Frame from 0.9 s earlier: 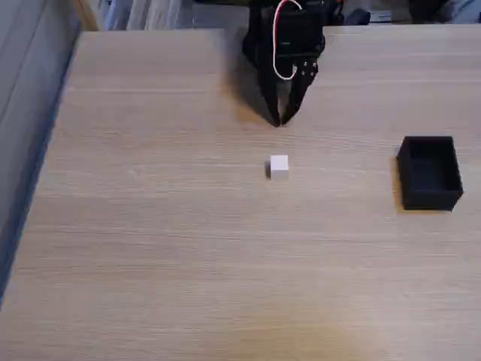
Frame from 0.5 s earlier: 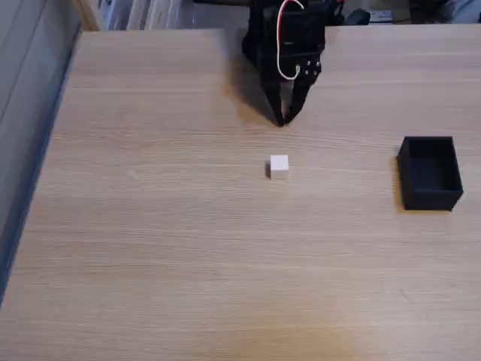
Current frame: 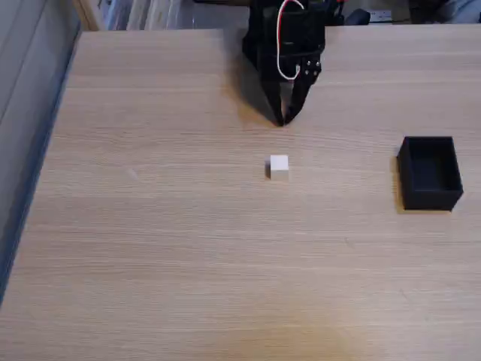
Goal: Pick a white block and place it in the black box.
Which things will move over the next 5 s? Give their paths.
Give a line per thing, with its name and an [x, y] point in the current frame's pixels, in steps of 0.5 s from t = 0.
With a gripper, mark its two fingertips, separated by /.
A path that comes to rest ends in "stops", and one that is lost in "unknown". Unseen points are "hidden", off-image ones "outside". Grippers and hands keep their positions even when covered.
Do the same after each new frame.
white block: [279, 167] [279, 167] [279, 167] [279, 167] [279, 167] [278, 167] [276, 166] [280, 161] [338, 138] [403, 124] [435, 137]
gripper: [285, 123]/[285, 123] [285, 123]/[285, 123] [284, 123]/[284, 123] [283, 127]/[283, 127] [271, 147]/[293, 147] [269, 165]/[293, 165] [266, 177]/[284, 177] [273, 170]/[286, 170] [332, 148]/[345, 145] [398, 138]/[410, 133] [445, 150]/[458, 143]

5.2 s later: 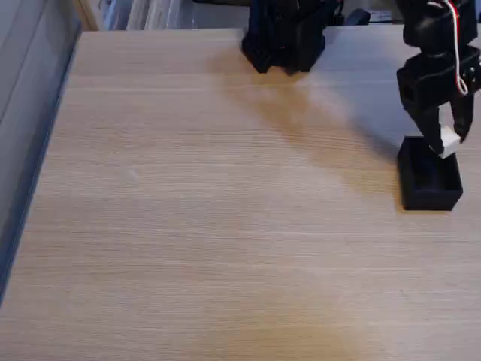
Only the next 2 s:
white block: [448, 142] [427, 165] [434, 170] stops
gripper: [445, 154]/[458, 148] [445, 159]/[472, 146] [363, 142]/[363, 142] [299, 123]/[299, 123] [288, 123]/[288, 123]

